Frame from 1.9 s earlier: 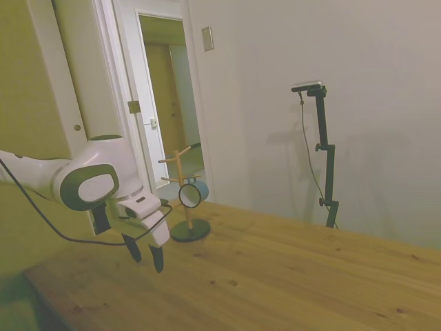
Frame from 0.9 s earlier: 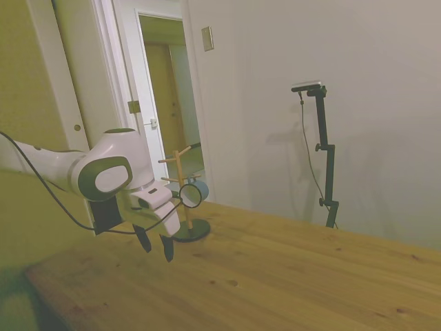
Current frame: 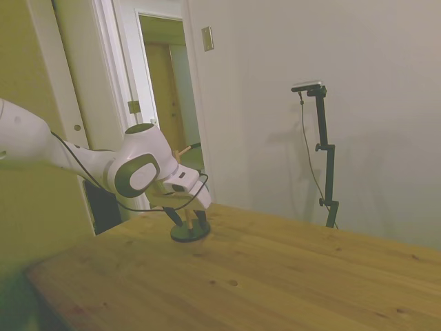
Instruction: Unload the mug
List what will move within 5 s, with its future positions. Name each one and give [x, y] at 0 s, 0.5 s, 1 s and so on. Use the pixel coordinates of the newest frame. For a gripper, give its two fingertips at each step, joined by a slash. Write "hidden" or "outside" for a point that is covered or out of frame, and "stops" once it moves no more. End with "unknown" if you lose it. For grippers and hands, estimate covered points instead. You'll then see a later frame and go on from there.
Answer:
gripper: [204, 227]/[182, 224] [200, 206]/[179, 206] [206, 195]/[185, 196] [211, 191]/[190, 192] [210, 191]/[190, 192] [209, 191]/[188, 192] [215, 189]/[194, 192] [209, 192]/[190, 195] [207, 192]/[197, 194] [203, 191]/[201, 191] [203, 186]/[203, 186]

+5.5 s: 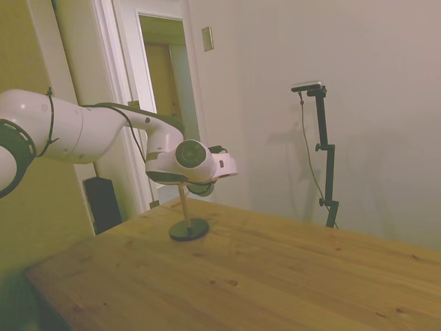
blue mug: [201, 183] [202, 188] [203, 192] [201, 202] [189, 231] [181, 246] [174, 252] [171, 249] [162, 261] [159, 260] [177, 259]
gripper: [212, 183]/[212, 183] [223, 173]/[223, 173] [227, 174]/[227, 174] [216, 201]/[216, 201] [204, 231]/[204, 231] [194, 247]/[194, 247] [188, 254]/[188, 254] [184, 252]/[184, 252] [175, 265]/[175, 265] [172, 264]/[172, 264] [186, 267]/[186, 267]

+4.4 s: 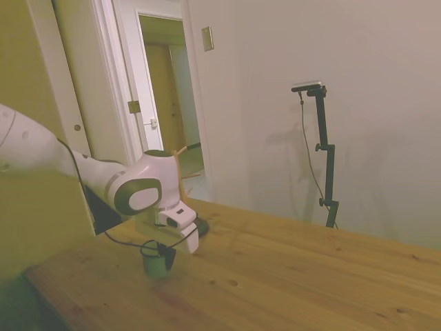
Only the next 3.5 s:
blue mug: [156, 260] [174, 259] [186, 260] stops
gripper: [169, 267]/[169, 267] [184, 267]/[184, 267] [198, 267]/[198, 267] [200, 269]/[200, 269] [205, 274]/[198, 271] [210, 278]/[195, 271] [211, 275]/[192, 267] [206, 258]/[186, 251]

